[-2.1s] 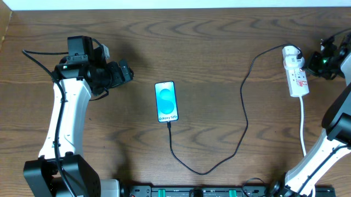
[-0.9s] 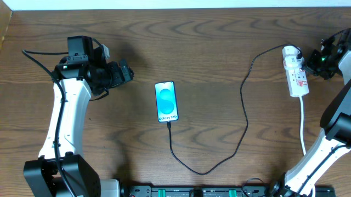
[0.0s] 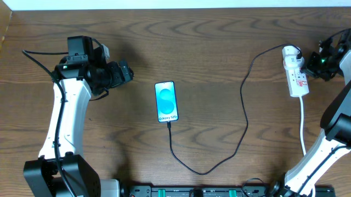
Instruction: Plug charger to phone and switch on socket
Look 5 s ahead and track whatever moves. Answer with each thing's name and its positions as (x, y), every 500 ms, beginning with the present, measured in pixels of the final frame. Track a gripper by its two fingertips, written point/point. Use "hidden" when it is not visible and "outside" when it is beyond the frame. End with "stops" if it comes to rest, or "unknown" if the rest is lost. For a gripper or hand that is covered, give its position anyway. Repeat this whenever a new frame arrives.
robot's right gripper: (300, 70)/(300, 70) (301, 69)/(301, 69) (330, 41)/(331, 42) (275, 47)/(304, 49) (277, 48)/(306, 49) (277, 48)/(306, 49) (277, 48)/(306, 49) (277, 48)/(306, 49) (283, 40)/(318, 37) (282, 81)/(321, 73) (263, 107)/(297, 98)

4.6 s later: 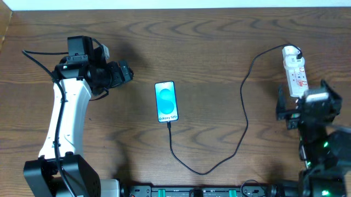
robot's left gripper: (109, 83)/(132, 73) (109, 83)/(132, 73) (109, 83)/(132, 73) (109, 83)/(132, 73) (109, 83)/(132, 73) (106, 83)/(130, 73) (93, 71)/(120, 65) (90, 80)/(122, 82) (97, 99)/(128, 104) (100, 107)/(130, 111) (99, 110)/(129, 112)
robot's right gripper: (280, 88)/(319, 79) (260, 109)/(293, 100) (254, 115)/(284, 105) stops

